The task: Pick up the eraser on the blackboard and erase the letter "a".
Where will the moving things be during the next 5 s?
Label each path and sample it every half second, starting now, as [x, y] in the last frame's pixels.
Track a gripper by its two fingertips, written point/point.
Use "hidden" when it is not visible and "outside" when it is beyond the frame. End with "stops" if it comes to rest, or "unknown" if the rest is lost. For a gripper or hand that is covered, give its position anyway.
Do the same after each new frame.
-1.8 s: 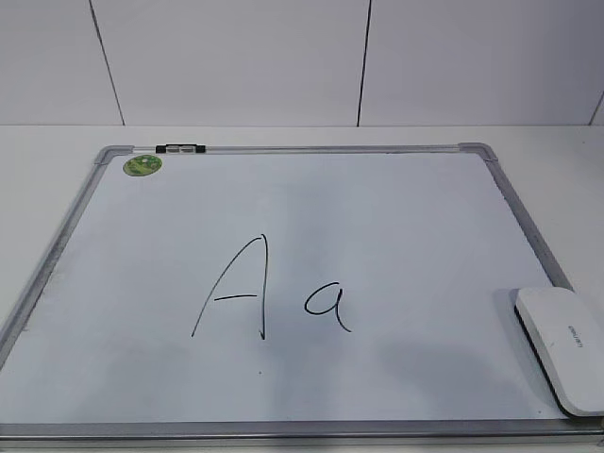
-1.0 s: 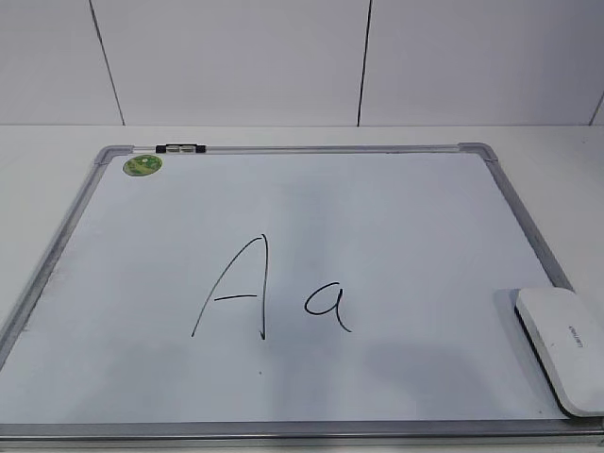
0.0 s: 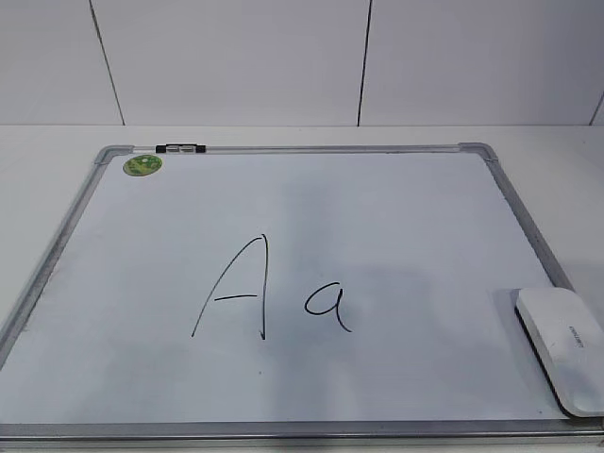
white eraser: [567, 350] [567, 350] [567, 350] [567, 350] [567, 350] [567, 350] [567, 350] [567, 350] [569, 349] [569, 348] [563, 319]
robot's right gripper: outside outside outside outside [585, 341]/outside [545, 340]/outside [540, 353]/outside [534, 362]/outside [537, 366]/[602, 365] [537, 363]/[598, 362] [533, 356]/[594, 356]

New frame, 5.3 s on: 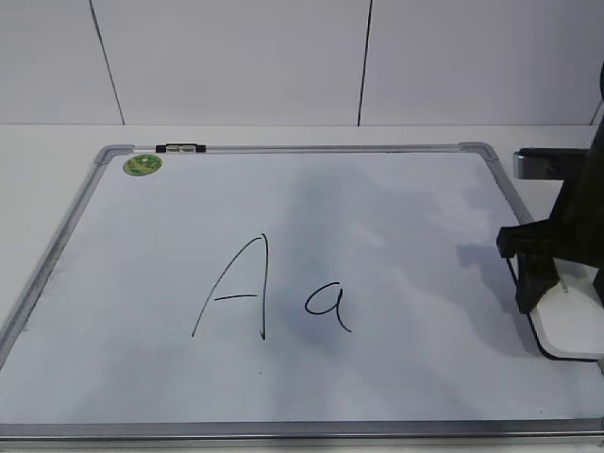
white eraser: [559, 297] [531, 305] [513, 312] [504, 315] [499, 319] [502, 322] [503, 323] [503, 323] [498, 320] [482, 310] [448, 290]
robot's left gripper: outside outside outside outside outside [5, 208]/[28, 203] [34, 238]/[54, 234] [44, 270]/[64, 266] [48, 268]/[67, 264] [58, 264]/[59, 264] [58, 264]/[59, 264]
robot's right gripper: [525, 310]/[586, 311] [499, 315]/[557, 311] [479, 324]/[536, 317] [470, 326]/[527, 321] [464, 327]/[520, 322] [468, 333]/[524, 326] [469, 333]/[524, 327] [469, 334]/[524, 327] [469, 334]/[524, 327] [451, 323]/[500, 313] [424, 313]/[470, 305]

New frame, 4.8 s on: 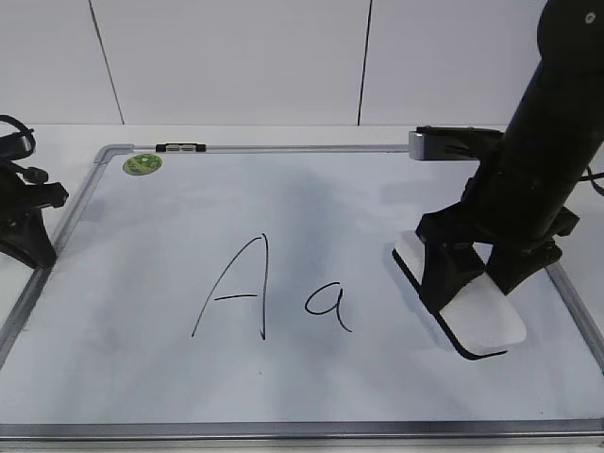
white eraser: [459, 293] [432, 285] [389, 270] [380, 285] [369, 296] [343, 315] [329, 326] [328, 326] [340, 316] [358, 304] [390, 286]
robot's right gripper: [432, 308]/[479, 299] [406, 301]/[451, 293] [361, 280]/[407, 266] [353, 302]/[396, 288] [344, 314]/[385, 294] [318, 332]/[361, 308] [297, 345]/[342, 321] [304, 338]/[351, 315] [313, 331]/[359, 309] [332, 315]/[378, 297] [365, 293]/[411, 279]

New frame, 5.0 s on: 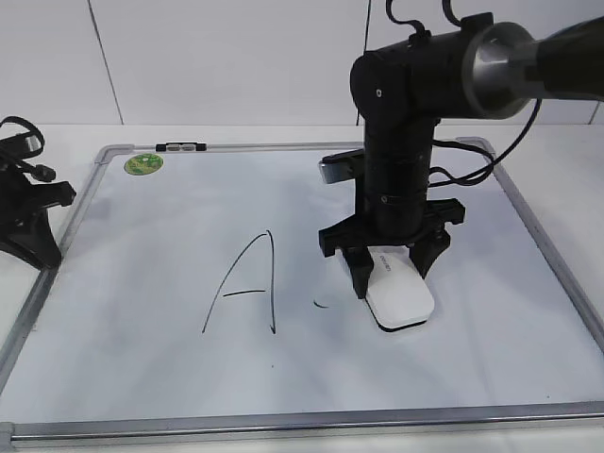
white eraser: [393, 284] [361, 303] [346, 314] [328, 326] [333, 298] [346, 207] [373, 136] [460, 106] [515, 140] [522, 197] [512, 221]
robot's right gripper: [365, 293]/[410, 280] [329, 317]/[373, 294] [309, 331]/[356, 309] [292, 342]/[340, 322] [310, 322]/[357, 302] [326, 237]/[374, 216] [338, 138]/[386, 114] [433, 114]/[483, 97] [486, 149]/[538, 142] [493, 206]/[543, 201] [480, 229]/[528, 226]

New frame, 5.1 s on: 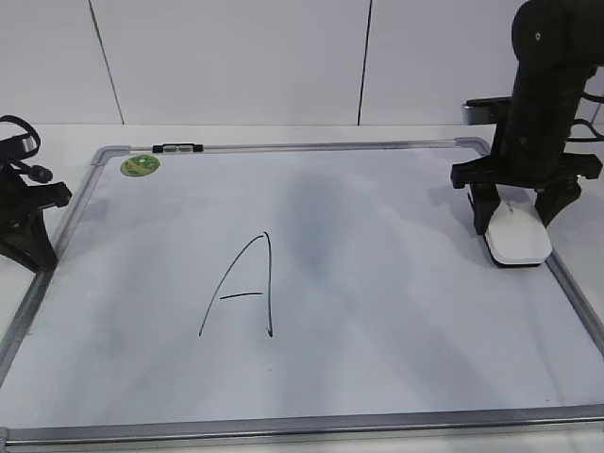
white eraser: [511, 224] [512, 224] [512, 224] [523, 226] [518, 227] [514, 233] stops
robot's left gripper: [55, 269]/[57, 269] [56, 269]/[57, 269] [58, 269]/[59, 268] [59, 268]/[60, 268] [59, 268]/[60, 267] [59, 267]/[61, 267] [58, 268]/[63, 267] [34, 238]/[57, 232] outside/[37, 134] outside outside
robot's right gripper: [480, 229]/[528, 226] [482, 229]/[530, 225] [483, 229]/[530, 225] [493, 231]/[541, 229] [486, 231]/[537, 231] [483, 231]/[537, 232] [500, 191]/[556, 195] [499, 177]/[555, 183] [538, 86]/[602, 95] outside outside

